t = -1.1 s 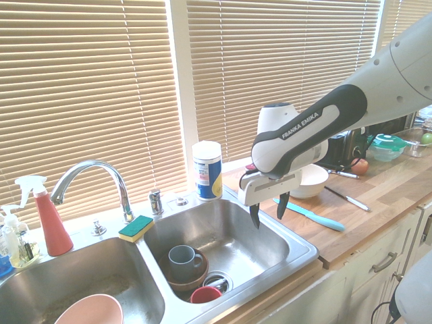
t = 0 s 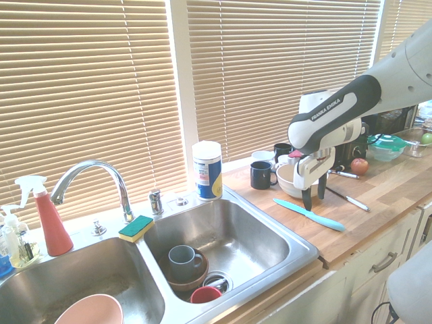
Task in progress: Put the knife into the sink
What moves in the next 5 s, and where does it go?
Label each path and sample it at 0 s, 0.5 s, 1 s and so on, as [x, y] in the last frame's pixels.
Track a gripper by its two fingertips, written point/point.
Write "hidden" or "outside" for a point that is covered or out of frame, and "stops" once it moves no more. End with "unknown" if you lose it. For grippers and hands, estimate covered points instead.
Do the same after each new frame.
light blue knife: [310, 215] [310, 215] [310, 215] [310, 215] [308, 216] [305, 215] [303, 208] [297, 190] [281, 182] [249, 209] [232, 245]
robot gripper: [309, 211]/[321, 200] [310, 219]/[322, 208] [309, 224]/[321, 213] [305, 224]/[318, 215] [307, 222]/[315, 217] [308, 221]/[313, 217] [305, 213]/[311, 209] [299, 195]/[305, 191] [282, 188]/[288, 184] [247, 216]/[254, 212] [230, 251]/[238, 247]

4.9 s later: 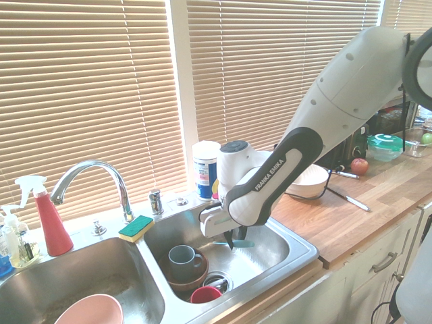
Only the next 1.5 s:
light blue knife: [234, 244] [226, 254] [229, 264] [234, 272]
robot gripper: [232, 250]/[240, 246] [224, 260]/[231, 256] [226, 269]/[234, 265] [231, 275]/[238, 272]

